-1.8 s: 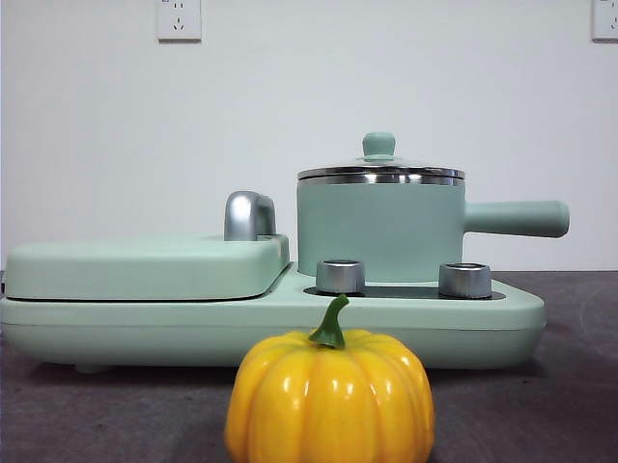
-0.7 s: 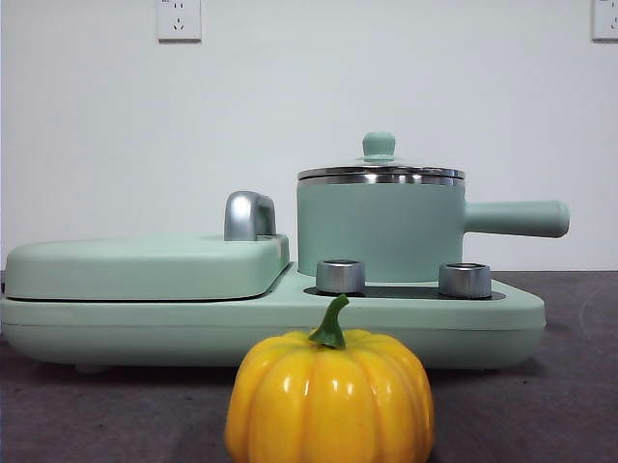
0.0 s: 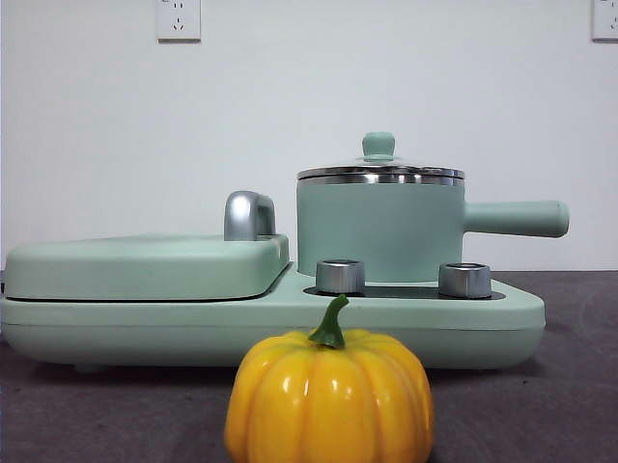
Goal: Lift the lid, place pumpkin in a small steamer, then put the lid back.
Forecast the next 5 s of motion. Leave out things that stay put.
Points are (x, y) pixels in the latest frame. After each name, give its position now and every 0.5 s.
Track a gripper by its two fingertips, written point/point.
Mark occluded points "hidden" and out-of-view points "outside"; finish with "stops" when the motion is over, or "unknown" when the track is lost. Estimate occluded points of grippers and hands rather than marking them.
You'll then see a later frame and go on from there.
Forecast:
glass lid with green knob: (380, 166) (380, 166) (380, 166) (380, 166) (380, 166) (380, 166) (380, 166) (380, 129) (300, 66) (204, 21) (171, 16)
left gripper: outside outside outside (320, 90)/(383, 51) (343, 138)/(407, 118) (360, 157)/(417, 147) (369, 158)/(404, 153) (366, 115)/(400, 111) (285, 50)/(320, 45) (190, 7)/(225, 6) (158, 1)/(193, 0)
right gripper: outside outside outside outside outside outside outside outside outside (342, 110)/(450, 174) (289, 212)/(418, 250)

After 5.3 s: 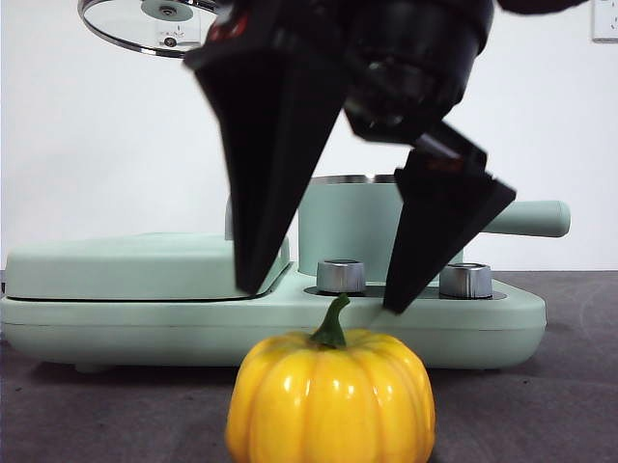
glass lid with green knob: (161, 19) (160, 19) (160, 19) (154, 21) (143, 24) (141, 29) (141, 46) (141, 54) stops
yellow toy pumpkin: (329, 398) (320, 403) (325, 398) (322, 312) (320, 145) (363, 93) (386, 151) hidden hidden hidden hidden
left gripper: (149, 1)/(183, 0) (148, 1)/(182, 0) (148, 1)/(182, 0) (142, 3)/(176, 0) (131, 7)/(166, 2) (130, 12)/(166, 7) (130, 29)/(167, 24) (130, 38)/(167, 33) stops
right gripper: (247, 292)/(393, 311) (207, 427)/(373, 398) (234, 461)/(388, 424) (242, 369)/(380, 332) (255, 170)/(372, 167) (314, 109)/(403, 115) (343, 166)/(420, 163) (342, 223)/(413, 218) (339, 241)/(409, 236) (336, 242)/(406, 238) (332, 234)/(406, 236)

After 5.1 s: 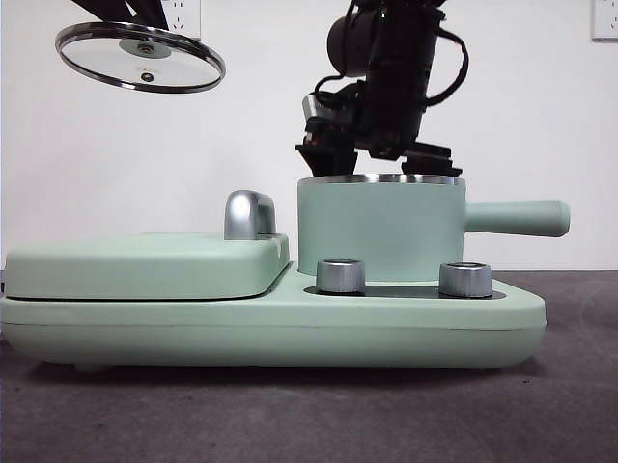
glass lid with green knob: (141, 54) (141, 54) (144, 53) (158, 49) (234, 49) (308, 58) (360, 111) (376, 148) (378, 151) (379, 158) (381, 165)
left gripper: (130, 38)/(167, 33) (131, 38)/(167, 33) (134, 37)/(171, 32) (149, 33)/(186, 28) (223, 30)/(260, 25) (295, 38)/(332, 33) (348, 97)/(383, 91) (363, 137)/(395, 131) (365, 141)/(397, 135) (367, 149)/(399, 144) (370, 158)/(401, 153)
right gripper: (331, 232)/(407, 235) (334, 153)/(407, 162) outside outside outside outside outside outside outside outside outside

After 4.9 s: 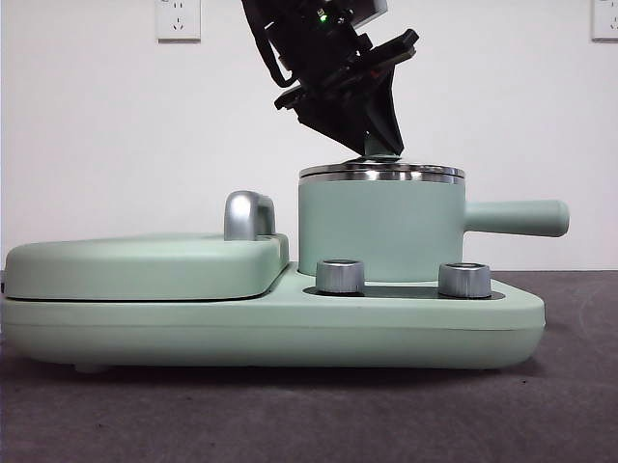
left gripper: (370, 157)/(401, 152) (363, 159)/(407, 154) (322, 109)/(382, 96) (212, 29)/(270, 0) (75, 37)/(121, 0) outside outside outside outside outside outside

